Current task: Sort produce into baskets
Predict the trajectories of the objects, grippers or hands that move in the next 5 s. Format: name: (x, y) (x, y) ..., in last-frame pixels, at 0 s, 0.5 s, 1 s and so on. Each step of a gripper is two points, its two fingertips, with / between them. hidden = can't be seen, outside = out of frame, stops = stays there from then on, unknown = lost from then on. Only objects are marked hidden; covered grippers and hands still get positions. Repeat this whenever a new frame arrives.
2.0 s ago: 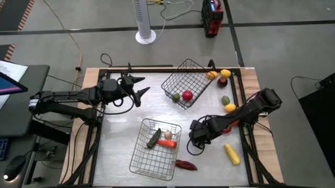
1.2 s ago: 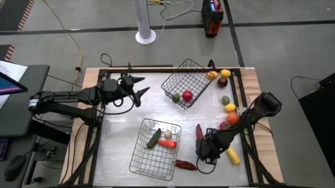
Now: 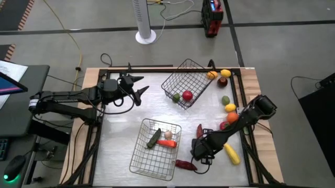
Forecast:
robot's right gripper: (204, 149)/(204, 146) (204, 149)/(204, 145) (202, 149)/(201, 145) (200, 148)/(199, 144) (198, 148)/(197, 144) (199, 147)/(198, 144) (199, 144)/(199, 144) (201, 147)/(200, 144) (203, 148)/(201, 140) (204, 146)/(202, 141) (203, 145)/(202, 140)

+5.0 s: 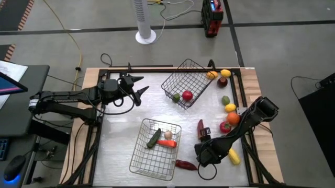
red pepper with green end: (201, 130) (202, 130) (204, 128) (193, 129) (175, 136) (159, 152) (152, 159) (152, 161) stops
dark red pepper: (186, 165) (186, 165) (186, 165) (186, 165) (186, 165) (186, 165) (186, 165) (186, 165) (186, 165) (186, 165) (197, 154)
robot's right gripper: (203, 145)/(202, 140) (203, 142)/(202, 141) (203, 138)/(203, 138) (192, 135)/(192, 135) (177, 145)/(176, 144) (173, 147)/(172, 141) (187, 159)/(187, 150) (183, 165)/(185, 156) (184, 168)/(185, 159) (185, 169)/(185, 160) (198, 155)/(198, 150)

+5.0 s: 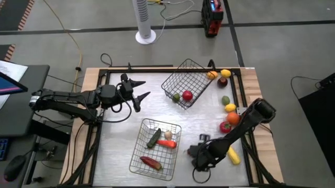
dark red pepper: (197, 154) (185, 137) (177, 137) (168, 137) (160, 137) stops
robot's left gripper: (146, 82)/(150, 91) (146, 82)/(150, 91) (148, 88)/(152, 98) stops
robot's right gripper: (198, 155)/(198, 150) (185, 140)/(185, 134) (164, 143)/(163, 136) (175, 139)/(175, 129) (200, 130)/(202, 121) (218, 122)/(223, 116) (220, 120)/(224, 113) (222, 131)/(222, 123) (223, 132)/(223, 120) (227, 132)/(224, 120) (231, 133)/(227, 122)

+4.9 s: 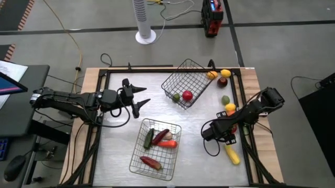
red tomato: (231, 128) (224, 125) hidden hidden (186, 77) stops
robot's right gripper: (231, 133)/(227, 122) (228, 133)/(225, 123) (202, 107)/(203, 97) (193, 89)/(198, 77) (210, 83)/(218, 73) (223, 110)/(229, 100) (224, 113)/(231, 104) (228, 112)/(233, 104) (224, 111)/(229, 104) (223, 107)/(226, 102) (206, 89)/(210, 84)

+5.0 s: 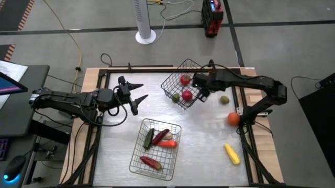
dull green lime: (225, 100) (225, 100) (225, 100) (225, 100) (224, 102) (225, 103) hidden hidden hidden (194, 92) (194, 92)
robot's right gripper: (206, 89)/(210, 84) (194, 87)/(198, 78) (213, 90)/(219, 82) (222, 102)/(230, 96) (220, 102)/(227, 97) (221, 105)/(226, 102) (207, 90)/(212, 85) (195, 84)/(199, 79) (200, 87)/(205, 80) (222, 105)/(227, 98) (223, 117)/(227, 110)

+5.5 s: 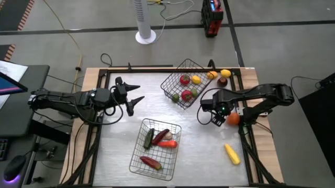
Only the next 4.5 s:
orange: (233, 119) (233, 119) (233, 119) (233, 119) (233, 120) (229, 119) (213, 109) hidden hidden (199, 84)
robot's right gripper: (224, 119)/(229, 112) (220, 128)/(223, 121) (218, 124)/(224, 114) (227, 123)/(233, 112) (232, 125)/(236, 113) (228, 123)/(230, 112) (211, 113)/(215, 103) (201, 88)/(207, 78) (194, 91)/(201, 79) (206, 135)/(212, 123)

